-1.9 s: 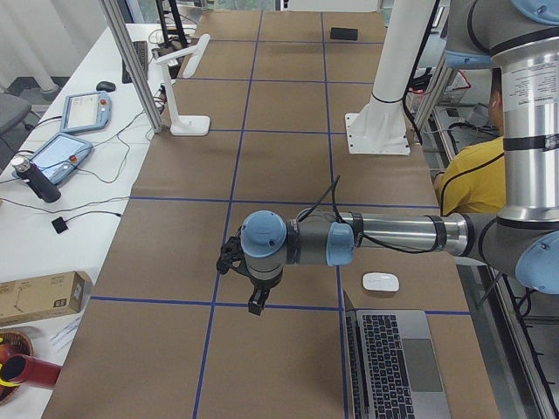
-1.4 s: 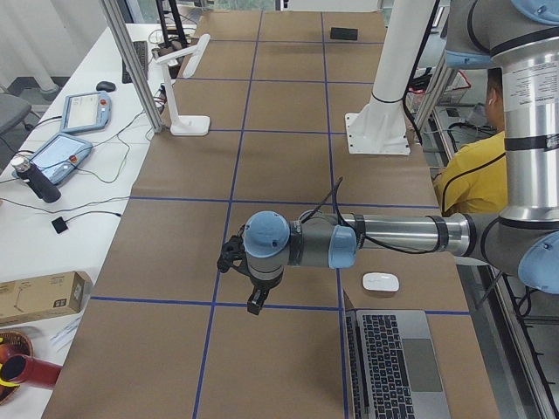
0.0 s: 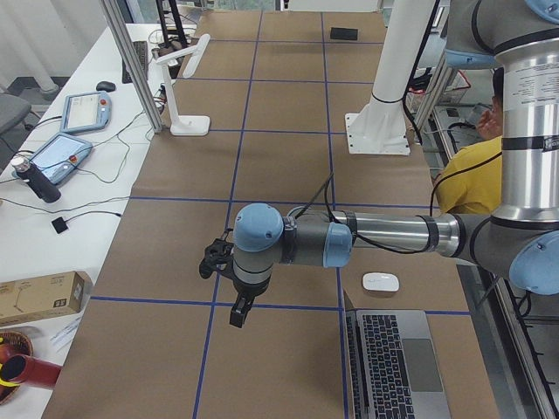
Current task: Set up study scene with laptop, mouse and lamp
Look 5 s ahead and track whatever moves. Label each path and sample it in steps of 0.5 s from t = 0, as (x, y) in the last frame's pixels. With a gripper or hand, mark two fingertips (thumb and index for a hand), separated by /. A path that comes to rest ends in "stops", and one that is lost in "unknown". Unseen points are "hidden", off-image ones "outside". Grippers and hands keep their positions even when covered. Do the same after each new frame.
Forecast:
grey open laptop: (393, 366) (393, 366) (393, 366) (393, 366) (393, 366) (393, 366) (393, 366) (393, 366) (389, 367) (352, 345) (298, 308)
person's hand: (491, 116)/(486, 111) outside outside outside outside outside (455, 165)/(447, 165) (468, 150)/(460, 150) (476, 144)/(469, 144) outside outside
robot's left gripper: (241, 321)/(255, 289) (237, 354)/(246, 316) (268, 382)/(261, 338) (323, 378)/(295, 344) (363, 348)/(327, 330) (364, 341)/(327, 336) (370, 348)/(335, 348) (369, 350)/(342, 350) (354, 347)/(352, 347) (331, 329)/(329, 329) (273, 292)/(271, 292)

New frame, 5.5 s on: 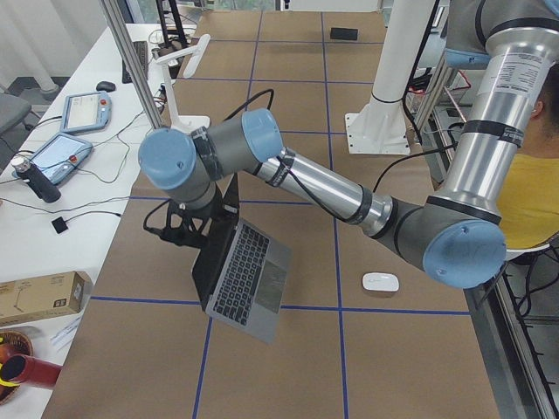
grey open laptop: (239, 267) (234, 204) (241, 178) (250, 154) (249, 149) (245, 149) (242, 150) (240, 150) stops
robot's left gripper: (219, 216)/(217, 216) (211, 151)/(210, 151) (220, 123)/(218, 123) (231, 104)/(230, 105) (224, 109)/(223, 109) (217, 119)/(216, 119) (215, 121)/(214, 121) (215, 122)/(212, 122) (219, 114)/(197, 113) (220, 130)/(198, 117) (214, 189)/(199, 166)

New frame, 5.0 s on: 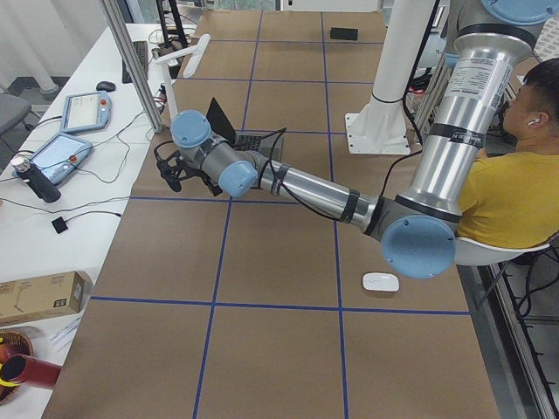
robot's left gripper: (214, 189)/(199, 166) (214, 255)/(210, 227) (227, 313)/(234, 282) (244, 337)/(251, 305) (253, 341)/(259, 309) (262, 341)/(268, 308) stops
robot's right gripper: (290, 6)/outside (303, 2)/outside outside outside outside (325, 10)/(337, 4) (329, 17)/(340, 10) (326, 24)/(336, 17) (328, 29)/(337, 22) stops

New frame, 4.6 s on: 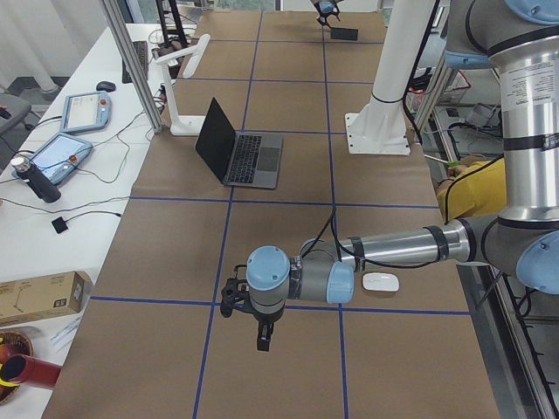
black mouse pad: (344, 34) (344, 34) (344, 34) (344, 34) (343, 34) (336, 35) (330, 35) (314, 39) (292, 46) (277, 57) (276, 70)
robot's right gripper: (332, 29)/(340, 22) (332, 30)/(340, 23) (331, 30)/(340, 23) (333, 31)/(341, 24) (334, 31)/(341, 24) (335, 29)/(335, 28) (327, 28)/(327, 28) (309, 29)/(310, 29) (290, 35)/(290, 35) (275, 42)/(275, 42) (267, 50)/(267, 50)

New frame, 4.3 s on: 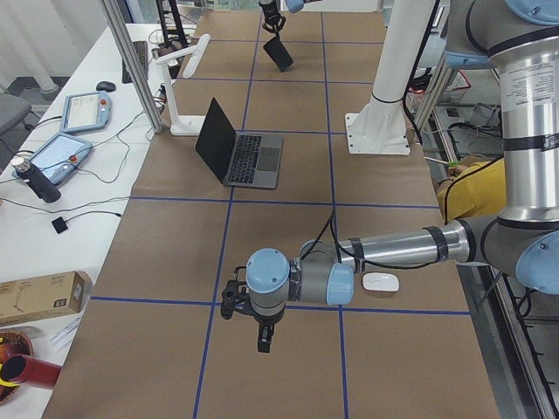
black mouse pad: (278, 53) (277, 66) (276, 78) (273, 90) (266, 102) (261, 110) (257, 114) stops
robot's left gripper: (266, 344)/(271, 311) (266, 345)/(271, 312) (267, 346)/(272, 312) (268, 346)/(273, 313) (270, 347)/(275, 314) (272, 348)/(276, 315) (273, 350)/(277, 317) (274, 351)/(278, 318) (272, 351)/(276, 317) (259, 334)/(266, 301) (264, 317)/(273, 286)
robot's right gripper: (279, 40)/(280, 40) (267, 47)/(267, 47) (274, 60)/(274, 60) (277, 80)/(277, 80) (262, 93)/(262, 92) (247, 104)/(248, 104) (243, 107)/(243, 107) (240, 107)/(246, 107) (234, 102)/(251, 100) (244, 84)/(259, 79) (252, 58)/(261, 49)

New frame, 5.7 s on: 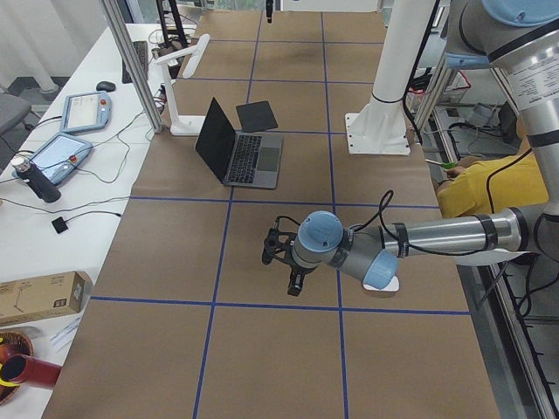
white computer mouse: (381, 282) (381, 282) (381, 282) (381, 282) (381, 282) (381, 281) (381, 281) (380, 271) (379, 253) (370, 229) (346, 193)
person's hand: (454, 168)/(446, 170) (453, 161)/(445, 164) (451, 155)/(442, 159) (446, 152)/(437, 156) (450, 159)/(442, 163) (448, 157)/(441, 161) (446, 155)/(439, 158) (445, 153)/(437, 156) (444, 151)/(435, 155) (443, 149)/(434, 154) outside
robot's left gripper: (292, 287)/(299, 257) (326, 281)/(330, 255) (355, 282)/(357, 258) (372, 287)/(374, 263) (378, 296)/(380, 272) (382, 295)/(383, 270) (384, 294)/(385, 275) (385, 287)/(387, 270) (387, 263)/(387, 247) (376, 242)/(376, 227) (352, 204)/(351, 191)
robot's right gripper: (270, 24)/(271, 15) (282, 15)/(281, 7) (287, 14)/(287, 6) (287, 13)/(287, 6) (287, 13)/(287, 6) (287, 13)/(287, 5) (287, 13)/(287, 5) (287, 13)/(287, 5) (287, 12)/(287, 4) (291, 9)/(289, 2) (295, 7)/outside

